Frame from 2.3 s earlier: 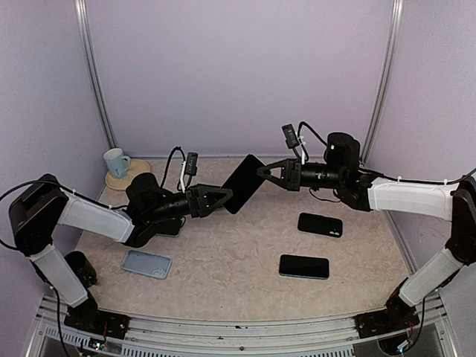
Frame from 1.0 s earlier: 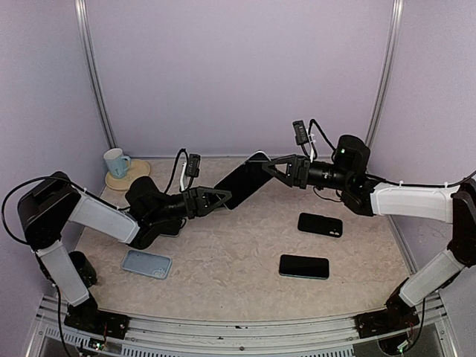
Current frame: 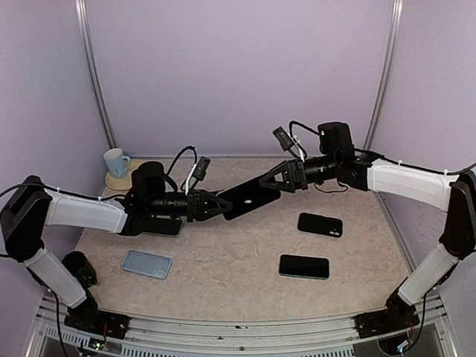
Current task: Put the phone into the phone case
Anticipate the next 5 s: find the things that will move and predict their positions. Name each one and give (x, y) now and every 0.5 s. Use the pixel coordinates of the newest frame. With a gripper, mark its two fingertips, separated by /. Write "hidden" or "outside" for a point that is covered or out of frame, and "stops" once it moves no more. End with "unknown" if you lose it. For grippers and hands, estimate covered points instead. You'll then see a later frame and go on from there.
black phone: (248, 197) (250, 199) (251, 201) (251, 203) (252, 204) (260, 200) (269, 195) (273, 193) stops
robot's left gripper: (231, 205)/(231, 205) (231, 206)/(231, 207) (233, 208)/(234, 208) (233, 209)/(233, 210) (221, 192)/(224, 194) (206, 176)/(218, 180) (188, 178)/(208, 176) (182, 189)/(203, 184) (185, 196)/(202, 193) (189, 202)/(199, 199) (191, 201)/(195, 201)
robot's right gripper: (261, 182)/(262, 179) (258, 193)/(258, 190) (256, 199)/(256, 197) (256, 201)/(256, 200) (257, 202)/(256, 202) (260, 199)/(261, 199) (268, 195)/(269, 194) (272, 193)/(273, 193) stops

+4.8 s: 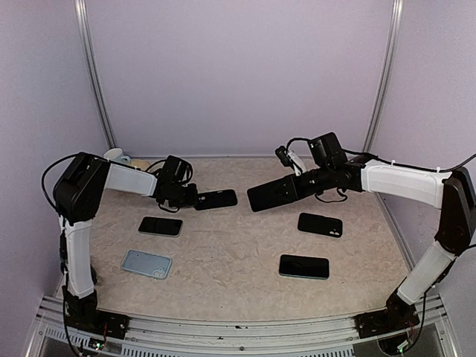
black phone: (274, 193) (274, 192) (274, 192) (274, 195) (275, 194) (276, 193) (277, 192) (276, 192) (266, 201) (257, 208) (251, 209)
black phone case: (216, 199) (214, 202) (219, 207) (237, 222) (241, 227) stops
robot's left gripper: (190, 201)/(197, 200) (193, 201)/(194, 201) (198, 207)/(198, 207) (215, 223)/(215, 223) (216, 229)/(226, 227) (203, 208)/(222, 202) (177, 178)/(206, 170) (154, 178)/(181, 166) (181, 198)/(206, 192) (201, 209)/(223, 206) (211, 215)/(231, 211)
robot's right gripper: (273, 193)/(274, 193) (273, 193)/(274, 192) (273, 192)/(274, 192) (274, 194)/(275, 194) (275, 194)/(276, 194) (276, 192)/(277, 192) (277, 191)/(278, 191) (276, 191)/(277, 191) (265, 201)/(266, 201) (256, 207)/(257, 207) (252, 207)/(252, 208)

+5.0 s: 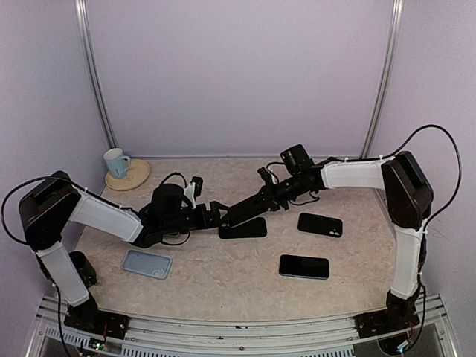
black phone: (251, 209) (250, 211) (249, 213) (249, 216) (249, 220) (248, 221) (245, 222) (243, 222) stops
robot's left gripper: (211, 215)/(231, 211) (215, 219)/(236, 213) (215, 225)/(235, 218) (215, 227)/(235, 220) (218, 226)/(239, 220) (219, 228)/(240, 220) (219, 228)/(240, 220) (219, 228)/(240, 220) (219, 227)/(240, 220) (216, 227)/(237, 219) (213, 228)/(234, 220)
robot's right gripper: (251, 207)/(252, 207) (250, 209)/(251, 209) (252, 214)/(252, 215) (252, 216)/(253, 217) (252, 217)/(253, 218) (251, 218)/(252, 219) (248, 219)/(249, 220) (244, 220)/(244, 221) stops

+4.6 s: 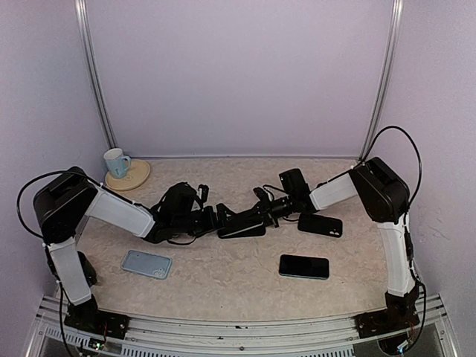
black phone: (241, 222) (241, 223) (240, 221) (240, 219) (239, 218) (239, 217) (238, 216) (238, 215) (239, 214) (237, 212) (234, 210)
black phone case: (242, 227) (241, 227) (240, 226) (240, 225) (240, 224) (240, 224) (239, 223) (239, 220) (239, 218) (237, 216) (234, 213)
robot's left gripper: (215, 225)/(236, 217) (213, 229)/(234, 221) (218, 226)/(237, 218) (223, 225)/(239, 217) (225, 223)/(236, 216) (225, 223)/(232, 218) (226, 222)/(229, 219) (226, 220)/(229, 217) (227, 217)/(229, 215) (227, 214)/(229, 213) (223, 213)/(224, 212)
robot's right gripper: (243, 221)/(243, 222) (243, 221)/(244, 222) (242, 218)/(243, 219) (243, 217)/(243, 218) (243, 215)/(243, 216) (243, 215)/(243, 216) (244, 215)/(244, 216) (244, 213)/(244, 214) (244, 213)/(245, 216) (245, 211)/(246, 215) (248, 211)/(250, 217)

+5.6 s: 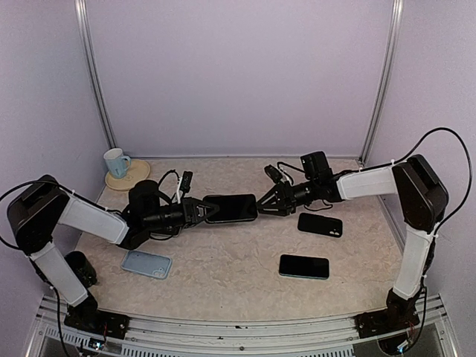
black phone: (230, 208) (230, 210) (231, 211) (231, 213) (231, 213) (228, 211) (225, 206) (224, 204) stops
black phone case: (230, 209) (230, 211) (231, 212) (231, 213) (231, 213) (228, 211) (225, 207) (224, 205) stops
robot's left gripper: (217, 209)/(218, 208) (215, 208)/(216, 208) (215, 211)/(216, 211) (216, 212)/(216, 212) (215, 211)/(215, 210) (214, 209)/(214, 208) (210, 204)/(210, 204) (209, 203)/(210, 203) (208, 202)/(209, 202) stops
robot's right gripper: (258, 205)/(260, 211) (263, 200)/(263, 206) (264, 201)/(261, 206) (258, 204)/(257, 206) (257, 205)/(256, 206) (254, 202)/(254, 204) (257, 209)/(257, 214) (253, 213)/(253, 216) (252, 213)/(252, 214) (252, 213)/(252, 213) (258, 203)/(258, 206)

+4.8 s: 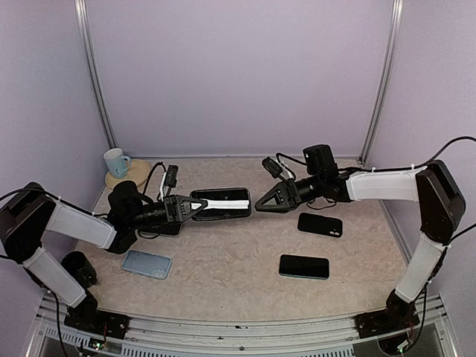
black phone: (220, 204) (221, 206) (223, 211) (223, 211) (222, 211) (224, 212) (219, 208) (219, 209) (219, 210) (219, 217) (220, 216)
black phone case: (220, 205) (221, 207) (223, 211) (223, 211) (222, 211) (224, 212) (219, 209) (219, 209) (219, 210) (219, 217) (220, 216)
robot's left gripper: (206, 203)/(206, 203) (206, 205)/(206, 205) (209, 210)/(209, 209) (209, 210)/(209, 210) (208, 210)/(209, 210) (208, 210)/(208, 209) (205, 207)/(205, 207) (204, 208)/(204, 207) (205, 209)/(205, 208) (206, 216)/(207, 215) (207, 215)/(208, 214)
robot's right gripper: (257, 206)/(257, 208) (255, 198)/(255, 202) (250, 194)/(250, 197) (249, 196)/(249, 198) (247, 200)/(247, 200) (250, 199)/(250, 200) (261, 191)/(257, 197) (255, 189)/(257, 192) (246, 200)/(249, 200) (249, 198)/(249, 198) (245, 203)/(249, 202)

